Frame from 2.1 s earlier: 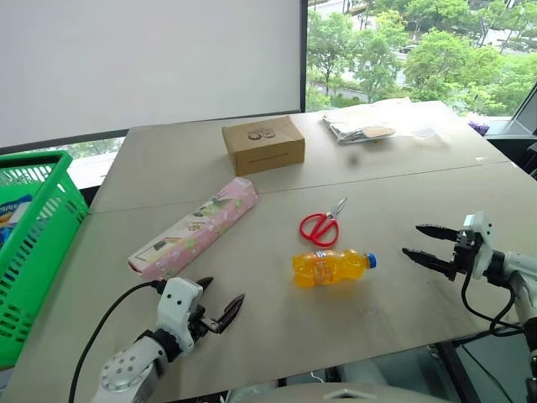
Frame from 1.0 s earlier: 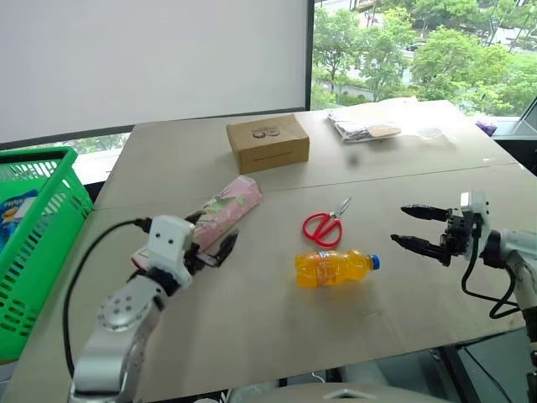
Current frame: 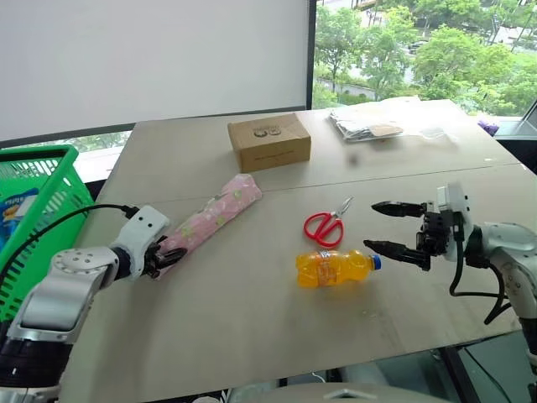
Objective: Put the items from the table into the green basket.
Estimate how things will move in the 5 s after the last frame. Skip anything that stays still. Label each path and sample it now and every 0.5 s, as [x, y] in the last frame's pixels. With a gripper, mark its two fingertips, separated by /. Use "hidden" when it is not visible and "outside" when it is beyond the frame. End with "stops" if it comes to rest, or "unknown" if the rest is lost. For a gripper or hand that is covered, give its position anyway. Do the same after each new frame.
red-handled scissors: [327, 225] [326, 225] [321, 225] [323, 225] [328, 224] [333, 226] [346, 231] [343, 235] [345, 238] stops
orange soda bottle: [336, 268] [335, 268] [330, 269] [332, 268] [336, 268] [340, 269] [348, 272] [345, 273] [343, 273] stops
long pink box: [205, 226] [204, 228] [202, 228] [204, 225] [210, 222] [215, 221] [227, 217] [224, 218] [221, 218] [218, 219] [214, 221]
left gripper: [169, 237]/[187, 250] [175, 239]/[199, 259] [207, 212]/[221, 251] [197, 227]/[211, 271] [195, 230]/[213, 272] [190, 224]/[213, 262] [186, 230]/[211, 268] [190, 221]/[214, 258] [197, 215]/[218, 253] [200, 213]/[221, 251] [206, 216]/[225, 255]
right gripper: [371, 207]/[363, 242] [373, 210]/[363, 243] [346, 196]/[341, 229] [334, 198]/[336, 229] [343, 194]/[344, 220] [345, 208]/[344, 227] [352, 218]/[351, 236] [355, 226]/[353, 232] [352, 224]/[353, 234] [358, 218]/[362, 236] [365, 220]/[369, 235]

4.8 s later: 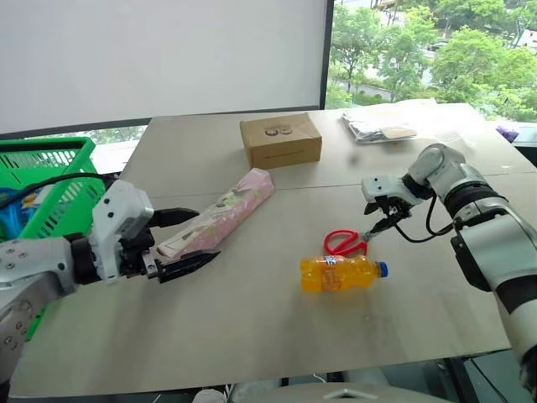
red-handled scissors: [351, 242] [342, 242] [335, 230] [375, 151] [374, 166] [372, 177] [368, 177] [369, 178] [372, 179] [373, 178] [378, 177]
orange soda bottle: [341, 273] [335, 274] [335, 278] [338, 281] [334, 281] [334, 280] [328, 281] [323, 288] [324, 283] [324, 278] [282, 186]
long pink box: [217, 219] [210, 223] [208, 224] [209, 223] [204, 225] [204, 226] [201, 227] [201, 226] [205, 224] [206, 224] [211, 220]
left gripper: [201, 213]/[222, 251] [213, 220]/[231, 261] [218, 215]/[234, 258] [222, 189]/[240, 228] [227, 183]/[246, 221] [232, 196]/[248, 234] [220, 215]/[232, 256] [216, 226]/[228, 269] [218, 226]/[230, 269] [222, 227]/[233, 271] [244, 184]/[261, 205]
right gripper: [364, 213]/[370, 233] [366, 230]/[369, 237] [362, 229]/[364, 234] [389, 173]/[388, 178] [404, 171]/[404, 176] [402, 188]/[395, 206] [359, 230]/[364, 263] [336, 257]/[349, 296] [330, 264]/[333, 298] [328, 261]/[328, 296] [290, 190]/[282, 215]

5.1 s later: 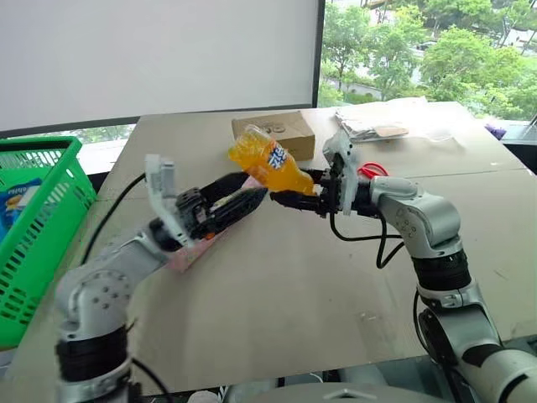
red-handled scissors: [379, 177] [374, 176] [371, 175] hidden hidden hidden hidden [372, 177] [367, 178] [368, 178] [374, 180]
orange soda bottle: [272, 164] [265, 177] [259, 185] hidden hidden [3, 190] hidden hidden hidden hidden hidden
long pink box: [212, 219] [205, 223] [202, 224] [207, 222] [212, 219] [217, 216] [216, 216] [206, 223] [206, 227] [179, 197] [57, 132]
left gripper: [250, 173]/[268, 189] [253, 157]/[268, 165] [253, 147]/[267, 151] outside outside [7, 177]/[43, 176] [65, 151]/[122, 158] [192, 205]/[221, 220] [196, 220]/[219, 231] [166, 196]/[185, 205] [76, 123]/[94, 132]
right gripper: [281, 172]/[270, 196] [272, 176]/[260, 208] [268, 176]/[255, 212] [279, 162]/[271, 201] [291, 149]/[288, 190] [300, 139]/[294, 178] [312, 144]/[303, 180] [337, 171]/[326, 203] [342, 187]/[331, 219] [337, 187]/[326, 219] [319, 161]/[309, 197]

